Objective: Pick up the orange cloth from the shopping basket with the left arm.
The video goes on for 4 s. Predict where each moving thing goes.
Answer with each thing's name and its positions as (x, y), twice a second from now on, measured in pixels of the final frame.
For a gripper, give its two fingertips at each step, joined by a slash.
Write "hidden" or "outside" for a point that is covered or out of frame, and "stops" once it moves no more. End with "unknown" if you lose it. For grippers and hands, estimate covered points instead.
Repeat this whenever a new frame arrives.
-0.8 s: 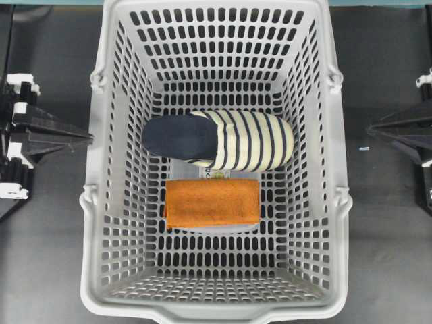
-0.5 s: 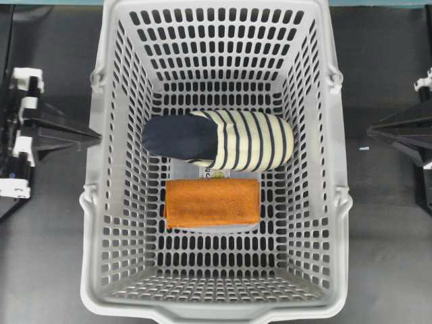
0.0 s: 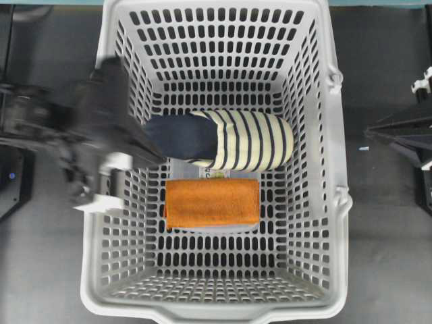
orange cloth: (212, 203) (212, 203) (212, 203) (212, 204) (211, 204) (215, 198) (221, 188) (224, 177) (222, 173)
robot's left gripper: (173, 154)/(172, 160) (214, 164)/(214, 179) (222, 161)/(223, 213) (224, 173)/(226, 222) (219, 176)/(221, 223) (220, 194)/(220, 205) (240, 179)/(240, 192) (236, 165)/(236, 180) (235, 161)/(236, 176)

